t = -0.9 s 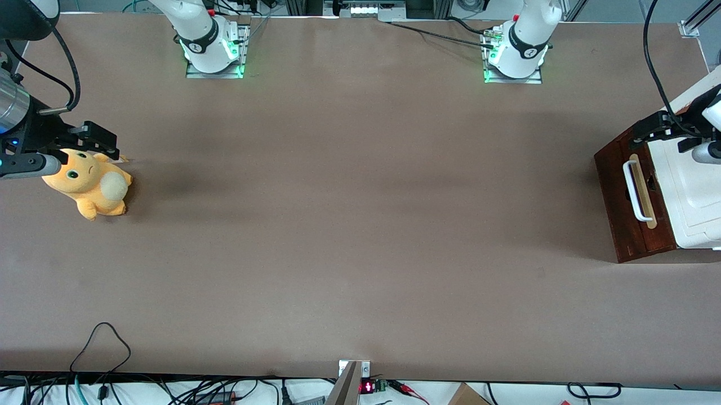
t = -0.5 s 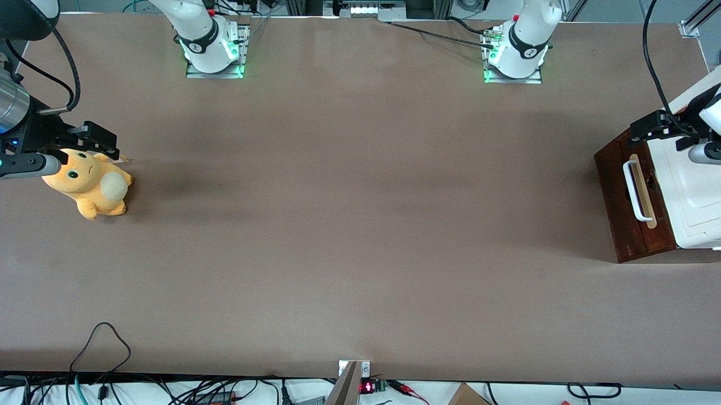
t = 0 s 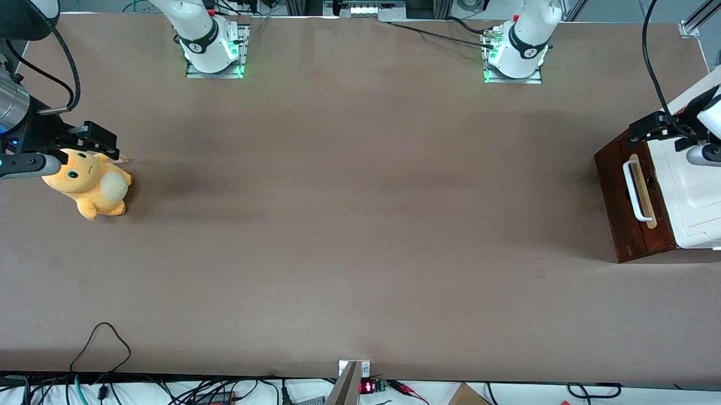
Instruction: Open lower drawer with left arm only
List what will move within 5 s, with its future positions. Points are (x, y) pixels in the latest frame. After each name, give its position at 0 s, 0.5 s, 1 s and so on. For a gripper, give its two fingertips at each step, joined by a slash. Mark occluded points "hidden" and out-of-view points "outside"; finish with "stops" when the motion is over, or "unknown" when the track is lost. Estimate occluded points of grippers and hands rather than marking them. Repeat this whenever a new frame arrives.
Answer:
gripper: (628, 144)/(674, 147) (627, 150)/(672, 153) (632, 164)/(685, 163) (617, 181)/(662, 174) (600, 181)/(630, 173) (603, 184)/(628, 174) (620, 194)/(642, 185) (628, 197)/(648, 189) (634, 197)/(651, 190) stops

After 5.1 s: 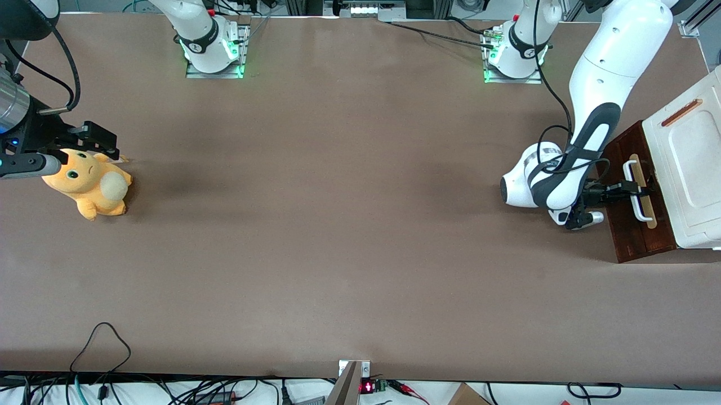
wooden lower drawer with white handle: (653, 190) (653, 190) (653, 190) (651, 190) (641, 191) (629, 192) stops
gripper: (639, 196)/(650, 192) (642, 195)/(649, 192) (643, 195)/(648, 193) (642, 195)/(647, 193) (628, 198)/(632, 196) (609, 199)/(614, 198) (597, 205)/(603, 203) (581, 211)/(604, 205) (566, 204)/(604, 196) (562, 176)/(606, 170) (589, 161)/(632, 163)

